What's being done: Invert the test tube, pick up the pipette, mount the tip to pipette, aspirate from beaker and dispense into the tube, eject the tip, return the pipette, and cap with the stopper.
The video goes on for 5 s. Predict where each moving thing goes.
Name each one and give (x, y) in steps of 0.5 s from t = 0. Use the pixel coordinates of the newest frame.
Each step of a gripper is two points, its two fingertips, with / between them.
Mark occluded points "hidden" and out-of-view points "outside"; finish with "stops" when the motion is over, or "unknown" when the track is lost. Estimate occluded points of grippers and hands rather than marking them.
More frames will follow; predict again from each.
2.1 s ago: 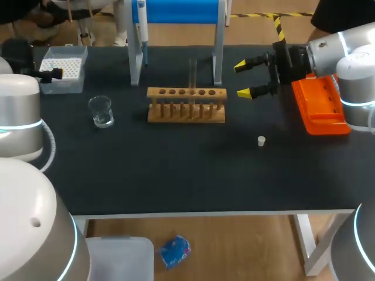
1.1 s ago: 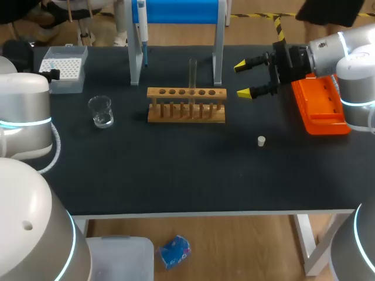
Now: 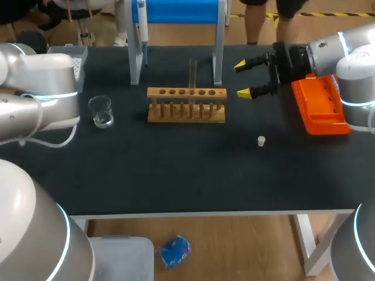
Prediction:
robot's left gripper: (38, 59)/(63, 60) (41, 59)/(61, 59) (43, 61)/(58, 60) (45, 62)/(57, 61) (50, 62)/(54, 62) (51, 62)/(53, 62) (51, 63)/(53, 63) (49, 58)/(51, 58) (47, 55)/(49, 55) (45, 49)/(47, 49) (46, 40)/(48, 40)

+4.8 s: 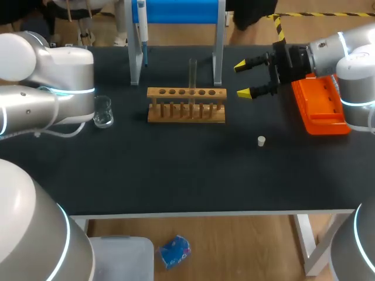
blue pipette tip: hidden hidden hidden hidden (94, 41) (119, 60) (126, 63) (151, 76) (165, 82) (180, 88) (189, 92)
robot's left gripper: (45, 45)/(46, 45) (51, 28)/(53, 28) (58, 20)/(60, 20) (52, 23)/(54, 24) (90, 27)/(92, 28) (122, 51)/(123, 53) (120, 49)/(120, 51) (161, 66)/(161, 68) (186, 76)/(186, 78) (191, 85)/(191, 86) (192, 84)/(192, 86)

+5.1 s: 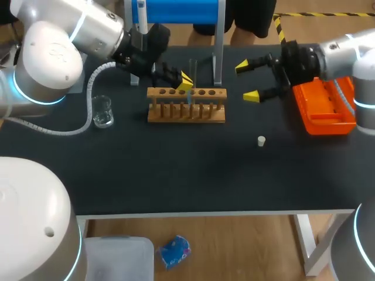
blue pipette tip: (189, 92) (189, 92) (189, 92) (189, 92) (189, 92) (189, 92) (189, 92) (189, 92) (196, 91) (230, 93) (262, 101)
robot's left gripper: (192, 84)/(192, 86) (192, 85)/(192, 86) (192, 85)/(192, 86) (192, 85)/(192, 86) (192, 85)/(192, 86) (192, 85)/(192, 86) (192, 84)/(192, 86) (191, 82)/(192, 88) (190, 75)/(193, 95) stops
robot's right gripper: (241, 96)/(234, 73) (232, 112)/(224, 88) (210, 115)/(204, 91) (187, 108)/(184, 85) (182, 108)/(180, 85) (180, 103)/(179, 88) (179, 97)/(178, 93) (179, 96)/(179, 94) (187, 94)/(187, 92) (221, 95)/(221, 94) (256, 102)/(256, 100)

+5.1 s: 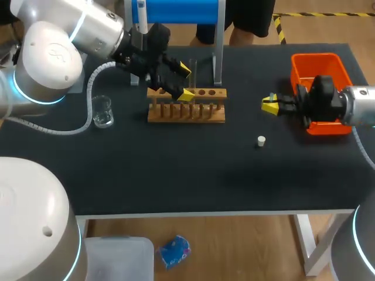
robot's left gripper: (190, 75)/(193, 96) (190, 75)/(193, 96) (190, 75)/(193, 96) (190, 75)/(193, 96) (189, 74)/(193, 94) (116, 31)/(131, 45) (105, 27)/(122, 40) (115, 28)/(139, 34) (127, 21)/(153, 25) (133, 18)/(160, 19) (133, 15)/(161, 16)

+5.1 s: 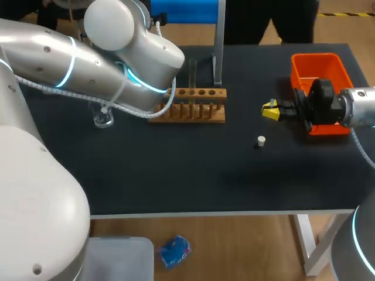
robot's left gripper: (133, 15)/(160, 15) (132, 13)/(158, 13) (132, 12)/(159, 12) (133, 12)/(160, 12) (132, 12)/(159, 12) (139, 12)/(154, 12) (142, 14)/(150, 14) (141, 12)/(149, 12) (141, 3)/(148, 3) outside outside

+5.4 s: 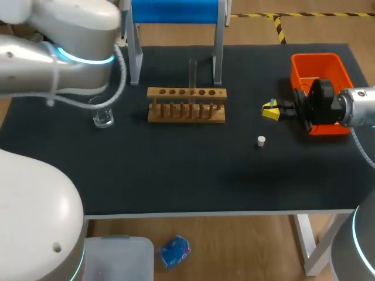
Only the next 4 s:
white and blue pipette: (124, 2) (132, 7) (139, 12) (147, 17) (166, 36) (168, 37) (196, 34) stops
robot's left gripper: outside outside outside (154, 4)/(152, 10) (171, 25)/(169, 32) (172, 26)/(172, 33) (202, 21)/(201, 28) (209, 23)/(207, 30) (201, 25)/(200, 32)

